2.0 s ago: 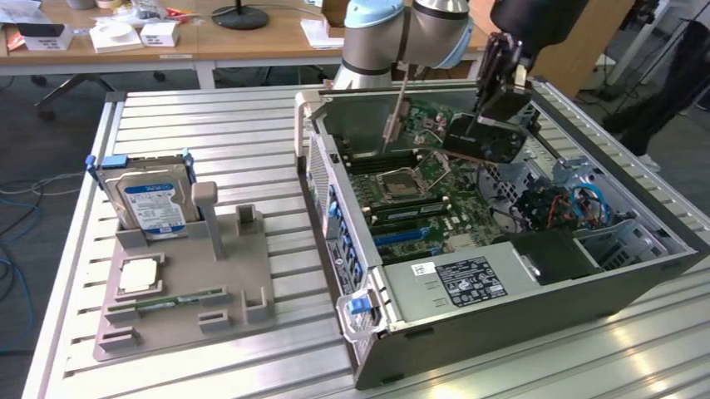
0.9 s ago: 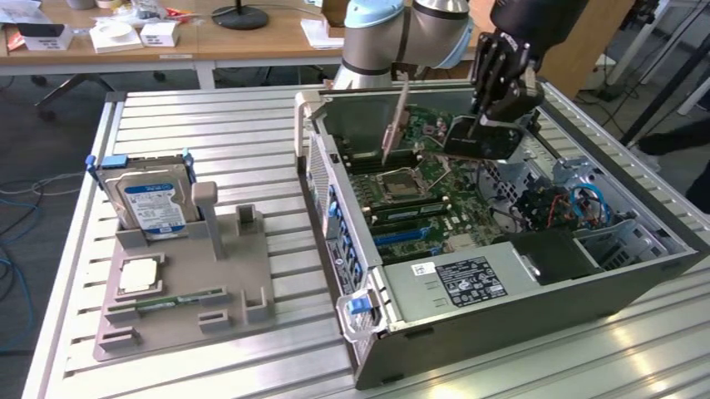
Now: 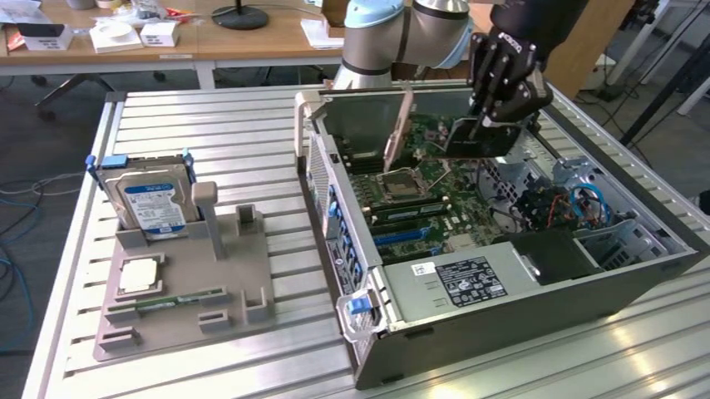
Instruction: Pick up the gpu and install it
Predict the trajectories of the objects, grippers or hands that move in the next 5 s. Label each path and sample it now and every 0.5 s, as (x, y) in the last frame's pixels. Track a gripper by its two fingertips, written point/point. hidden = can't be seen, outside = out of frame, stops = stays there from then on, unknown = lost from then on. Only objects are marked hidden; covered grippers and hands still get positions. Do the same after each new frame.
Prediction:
graphics card: (457, 134) (458, 135) (460, 137) (461, 137) (462, 138) (461, 141) (459, 146) (458, 149) (457, 149) (456, 152) (453, 157)
gripper: (471, 129)/(477, 138) (471, 130)/(477, 138) (473, 130)/(479, 139) (476, 131)/(483, 139) (477, 131)/(483, 140) (475, 135)/(482, 144) (473, 139)/(480, 148) (473, 142)/(479, 151) (472, 142)/(479, 151) (471, 145)/(477, 153) (469, 150)/(475, 159)

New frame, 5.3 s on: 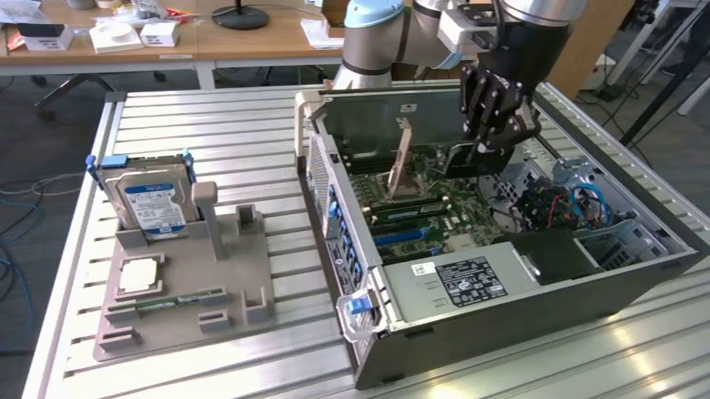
graphics card: (451, 161) (449, 166) (446, 171) (445, 174) (443, 178) (441, 182) (439, 185) (437, 189) (435, 192) stops
gripper: (467, 153)/(473, 162) (465, 158)/(471, 167) (463, 162)/(469, 171) (461, 166)/(467, 175) (459, 169)/(465, 178) (458, 173)/(463, 181) (456, 176)/(462, 185) (455, 179)/(460, 188) (453, 183)/(458, 192) (451, 187)/(456, 195) (449, 189)/(454, 198)

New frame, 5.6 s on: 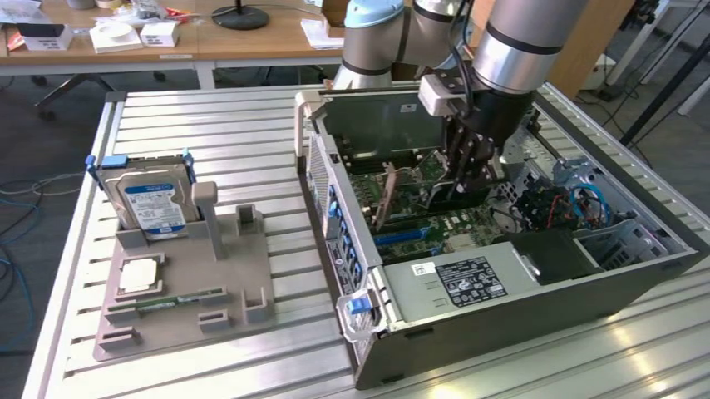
graphics card: (432, 197) (427, 199) (424, 200) (422, 201) (421, 205) (419, 206) (417, 206) stops
gripper: (448, 189)/(454, 198) (444, 190)/(449, 199) (439, 191)/(444, 200) (438, 193)/(443, 202) (436, 197)/(441, 206) (435, 199)/(440, 208) (434, 198)/(439, 207) (433, 197)/(438, 206) (430, 198)/(435, 207) stops

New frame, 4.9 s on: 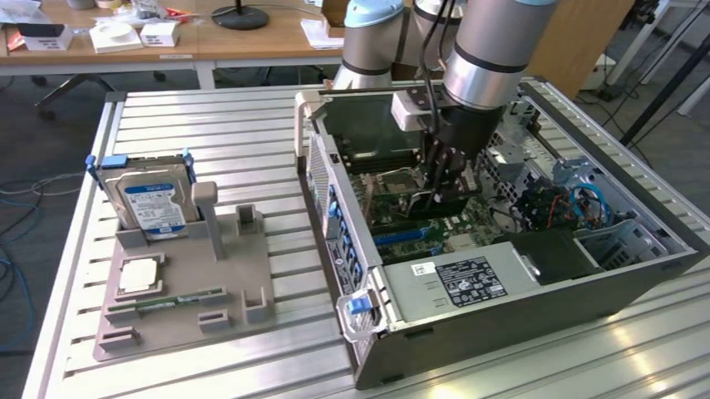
graphics card: (413, 206) (412, 210) (411, 214) (410, 215) (409, 215) (408, 216) (408, 216) (407, 216) (403, 217) stops
gripper: (428, 199)/(433, 208) (427, 203)/(431, 212) (425, 206)/(429, 215) (425, 207)/(429, 216) (423, 207)/(427, 216) (422, 208)/(426, 217) (422, 209)/(427, 217) (421, 209)/(425, 218) (416, 210)/(420, 219) stops

